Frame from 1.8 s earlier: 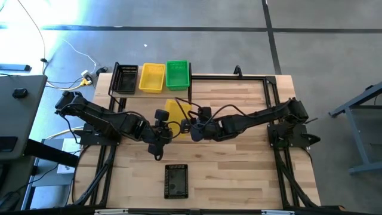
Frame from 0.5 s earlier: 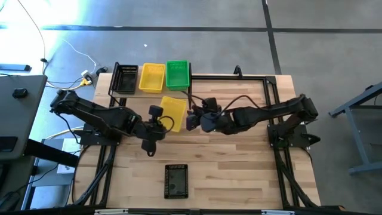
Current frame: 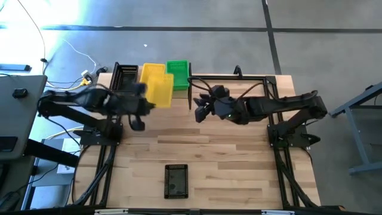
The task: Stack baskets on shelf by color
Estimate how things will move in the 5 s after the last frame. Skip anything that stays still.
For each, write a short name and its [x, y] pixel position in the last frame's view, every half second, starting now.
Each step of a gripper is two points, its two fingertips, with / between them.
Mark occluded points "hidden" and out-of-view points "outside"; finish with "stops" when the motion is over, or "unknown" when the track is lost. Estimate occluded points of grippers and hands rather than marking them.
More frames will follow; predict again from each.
yellow plastic basket: [159, 90] [150, 72] [151, 74] stops
robot's left gripper: [156, 106]/[156, 107] [147, 87]/[147, 87] [147, 83]/[147, 83] [149, 83]/[149, 84] [150, 82]/[150, 85] [147, 79]/[148, 86] [151, 92]/[152, 99] [153, 114]/[151, 121] [148, 131]/[147, 137] [144, 140]/[143, 146] [143, 142]/[142, 149]
robot's right gripper: [194, 98]/[199, 95] [201, 83]/[205, 79] [204, 73]/[208, 69] [205, 68]/[209, 64] [207, 67]/[210, 63] [204, 75]/[207, 71] [195, 96]/[198, 93] [187, 128]/[190, 125] [185, 151]/[189, 149] [184, 159]/[189, 157] [184, 166]/[189, 164]

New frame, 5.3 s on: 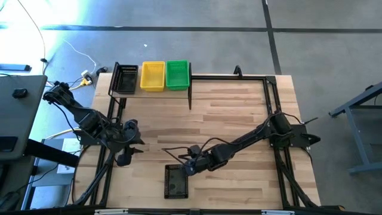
black plastic basket: [176, 181] [176, 181] [178, 179] [174, 174] [165, 161] [161, 151] [157, 148] [154, 147] [151, 146] [147, 145] [145, 143]
robot's left gripper: [144, 145]/[143, 152] [152, 150]/[150, 157] [155, 153]/[154, 160] [157, 154]/[156, 161] [155, 158]/[153, 166] [155, 160]/[151, 167] [153, 156]/[150, 163] [146, 150]/[144, 156] [141, 154]/[139, 158] [140, 149]/[138, 152] [139, 155]/[139, 155]
robot's right gripper: [185, 169]/[190, 167] [184, 171]/[189, 169] [186, 170]/[189, 169] [181, 162]/[181, 162] [173, 149]/[173, 149] [170, 139]/[170, 139] [169, 136]/[169, 136] [165, 144]/[165, 144] [162, 148]/[162, 148] [159, 151]/[159, 151] [159, 147]/[159, 147]

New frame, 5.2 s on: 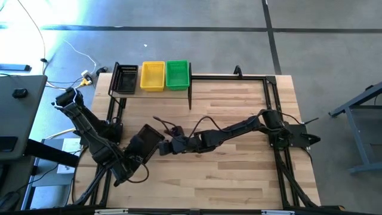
black plastic basket: [144, 143] [142, 137] [137, 118] [127, 95] [119, 80] [122, 76] [125, 73] stops
robot's left gripper: [138, 155]/[138, 155] [137, 152]/[137, 152] [135, 133]/[135, 133] [129, 113]/[129, 113] [123, 96]/[123, 96] [126, 94]/[126, 94] [127, 88]/[127, 88] stops
robot's right gripper: [157, 146]/[160, 146] [154, 145]/[158, 143] [155, 130]/[159, 126] [162, 105]/[164, 101] [165, 94]/[167, 90] [170, 85]/[170, 81] [174, 80]/[174, 76] stops

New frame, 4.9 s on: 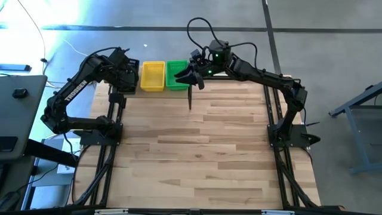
robot's left gripper: [125, 88]/[125, 88] [126, 87]/[126, 87] [126, 84]/[126, 87] [125, 84]/[125, 87] [123, 79]/[124, 82] [125, 79]/[126, 82] [125, 79]/[126, 82] [135, 80]/[137, 83] [145, 95]/[146, 99] [148, 113]/[148, 116] [146, 121]/[145, 125]
robot's right gripper: [176, 80]/[175, 77] [176, 80]/[175, 77] [176, 80]/[175, 77] [176, 80]/[175, 76] [176, 80]/[175, 76] [176, 80]/[175, 76] [176, 80]/[175, 77] [175, 83]/[174, 80] [169, 91]/[169, 87] [169, 96]/[169, 91] [185, 92]/[185, 87]

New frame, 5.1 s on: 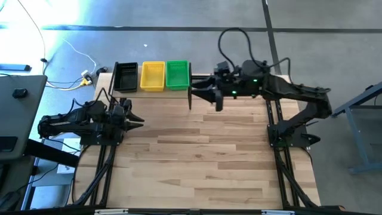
robot's left gripper: [145, 122]/[144, 125] [147, 123]/[146, 126] [151, 122]/[151, 125] [151, 118]/[151, 121] stops
robot's right gripper: [190, 91]/[191, 86] [220, 93]/[219, 87] [248, 94]/[249, 86] [253, 106]/[253, 99] [242, 118]/[242, 113] [237, 126]/[237, 121] [241, 126]/[241, 121] [241, 124]/[241, 119] [241, 128]/[241, 123] stops

